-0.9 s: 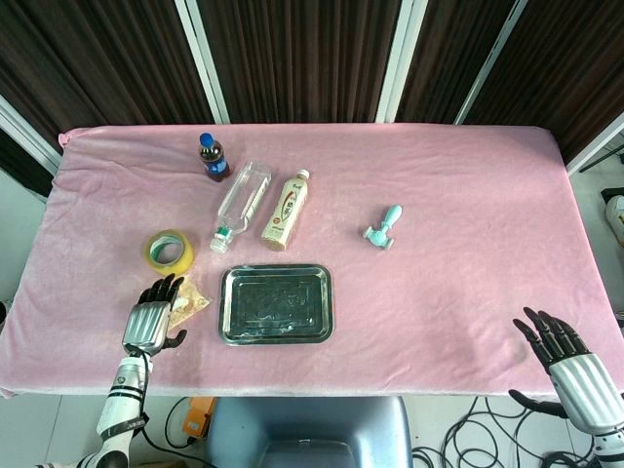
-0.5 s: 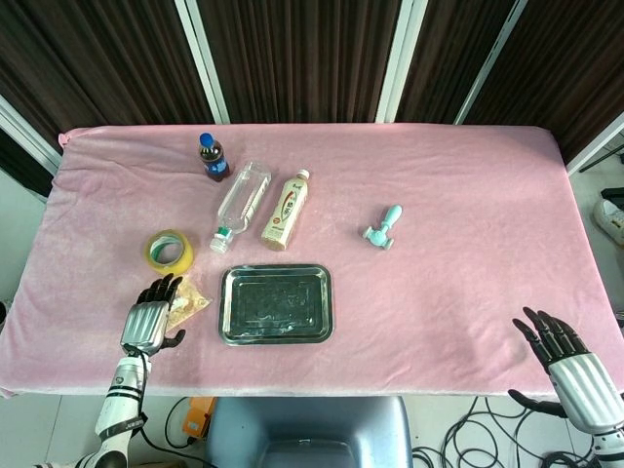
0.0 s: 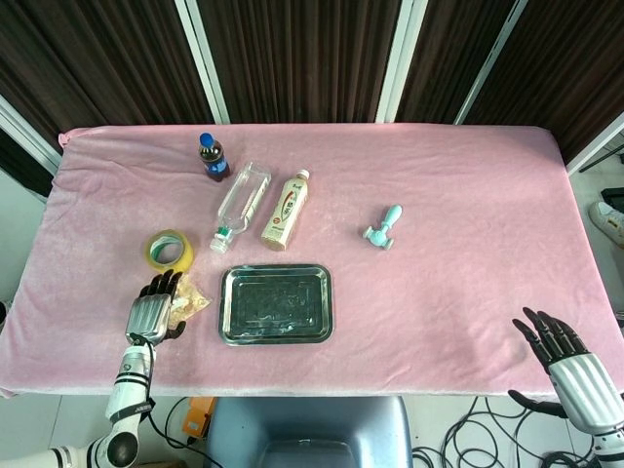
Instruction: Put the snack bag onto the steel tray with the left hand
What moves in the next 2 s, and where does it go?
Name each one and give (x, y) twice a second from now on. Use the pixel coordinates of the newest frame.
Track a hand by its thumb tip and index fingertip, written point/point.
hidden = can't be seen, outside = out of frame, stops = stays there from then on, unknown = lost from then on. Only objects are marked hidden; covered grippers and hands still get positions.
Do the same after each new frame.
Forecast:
yellow snack bag: (181, 302) (191, 296) (222, 287) (265, 297) (274, 309)
left robot hand: (183, 323)/(180, 272) (192, 305)/(193, 274) (221, 291)/(223, 266) (260, 301)/(261, 254) (253, 316)/(254, 262)

